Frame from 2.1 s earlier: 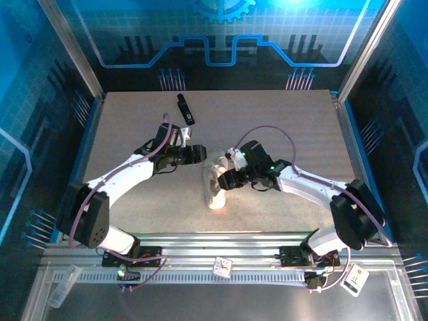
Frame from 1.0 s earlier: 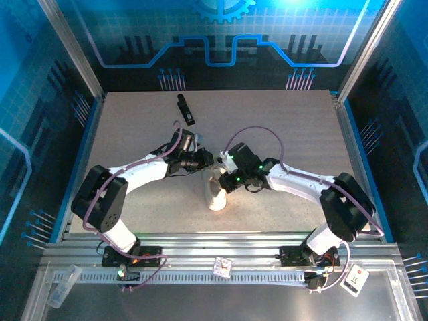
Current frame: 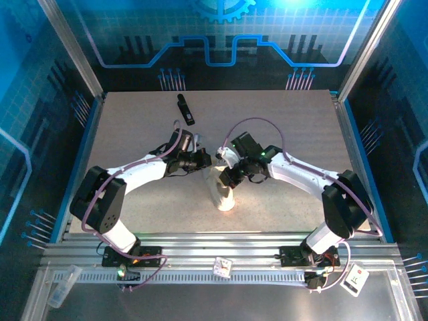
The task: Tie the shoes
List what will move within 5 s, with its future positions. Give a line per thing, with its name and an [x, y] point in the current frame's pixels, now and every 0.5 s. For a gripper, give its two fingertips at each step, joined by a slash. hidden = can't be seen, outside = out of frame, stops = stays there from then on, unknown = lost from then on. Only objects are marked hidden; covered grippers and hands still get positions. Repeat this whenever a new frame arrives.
robot's left gripper: [211, 162]/[211, 162] [206, 164]/[206, 164] [198, 173]/[198, 173] [198, 175]/[198, 174] [193, 164]/[200, 163] [211, 158]/[219, 160] [213, 164]/[221, 167] [212, 166]/[221, 168] [211, 168]/[219, 170] [209, 170]/[217, 172] [208, 170]/[217, 173]
robot's right gripper: [222, 181]/[222, 181] [228, 175]/[228, 175] [234, 177]/[234, 177] [232, 177]/[234, 176] [233, 165]/[237, 162] [228, 166]/[232, 164] [225, 170]/[229, 168] [225, 171]/[227, 170] [228, 170]/[228, 170] [231, 168]/[231, 168] [233, 169]/[235, 168]

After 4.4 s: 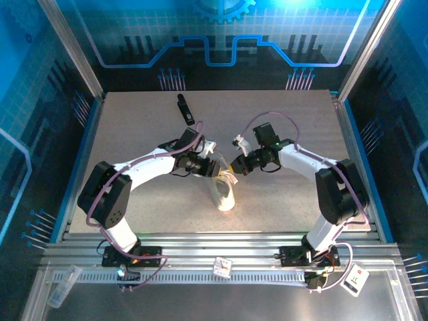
robot's left gripper: [209, 170]/[217, 172] [208, 170]/[217, 173] [208, 170]/[217, 173] [208, 170]/[217, 173] [208, 170]/[217, 173] [196, 162]/[210, 165] [194, 180]/[201, 179] [202, 175]/[208, 172] [207, 173]/[207, 173] [206, 172]/[206, 172] [204, 175]/[206, 173]

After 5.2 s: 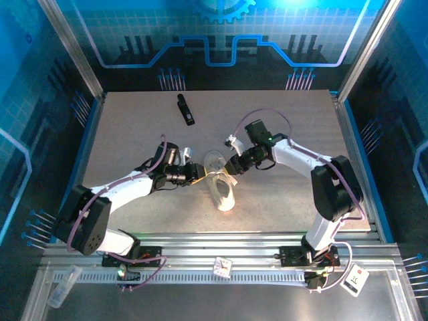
robot's left gripper: [203, 176]/[207, 174] [203, 177]/[207, 175] [206, 175]/[206, 175] [206, 175]/[206, 175] [206, 175]/[206, 175] [206, 176]/[206, 176] [202, 179]/[202, 179] [198, 184]/[198, 184] [195, 190]/[195, 190] [190, 192]/[196, 188] [188, 164]/[199, 168]
robot's right gripper: [225, 171]/[226, 170] [224, 170]/[226, 169] [224, 170]/[227, 168] [224, 167]/[228, 165] [225, 169]/[229, 166] [227, 169]/[227, 169] [229, 169]/[229, 169] [232, 168]/[232, 168] [233, 168]/[233, 168] [228, 163]/[234, 160] [240, 167]/[248, 166]

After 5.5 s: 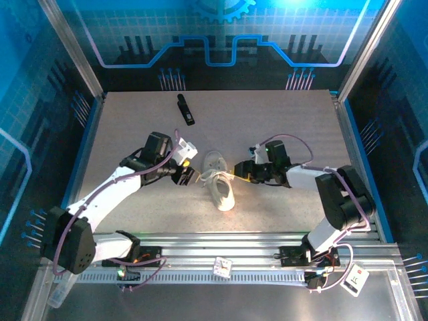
robot's left gripper: [188, 164]/[198, 174] [190, 165]/[198, 176] [198, 174]/[202, 185] [200, 176]/[203, 182] [201, 173]/[203, 180] [203, 176]/[203, 176] [202, 177]/[202, 177] [202, 177]/[202, 177] [203, 176]/[203, 176] [202, 177]/[202, 177] [194, 187]/[194, 187]
robot's right gripper: [232, 173]/[238, 176] [228, 173]/[231, 174] [228, 170]/[232, 172] [227, 172]/[231, 174] [227, 175]/[233, 177] [228, 174]/[236, 176] [229, 174]/[236, 177] [227, 174]/[234, 177] [228, 175]/[229, 176] [231, 170]/[231, 170] [235, 172]/[235, 172]

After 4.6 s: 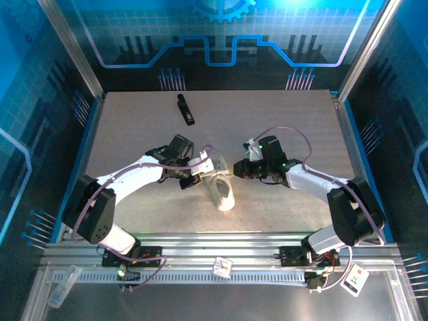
robot's left gripper: [200, 180]/[200, 180] [193, 188]/[193, 188] [191, 190]/[191, 190] [185, 174]/[192, 188] [193, 165]/[201, 178] [205, 168]/[208, 173] [204, 181]/[204, 182] stops
robot's right gripper: [232, 171]/[232, 171] [236, 173]/[236, 173] [236, 175]/[237, 175] [239, 167]/[246, 168] [233, 172]/[240, 172] [230, 175]/[231, 175] [227, 179]/[231, 179] [238, 166]/[242, 167] [229, 173]/[232, 175] [225, 175]/[228, 177] [229, 173]/[229, 173]

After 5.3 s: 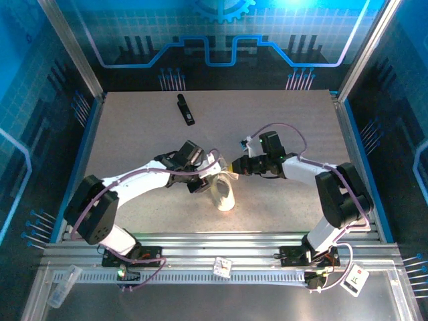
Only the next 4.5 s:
robot's left gripper: [203, 178]/[207, 185] [205, 158]/[210, 168] [217, 163]/[220, 169] [217, 170]/[219, 172] [217, 171]/[218, 174] [216, 172]/[218, 175] [211, 161]/[218, 172] [170, 145]/[190, 155] [136, 156]/[160, 155] [134, 152]/[156, 149]
robot's right gripper: [230, 169]/[230, 169] [230, 167]/[230, 167] [230, 168]/[230, 168] [229, 167]/[229, 167] [232, 168]/[232, 168] [235, 168]/[235, 168] [238, 160]/[245, 159] [271, 152]/[288, 150] [285, 162]/[309, 163] [281, 155]/[303, 154]

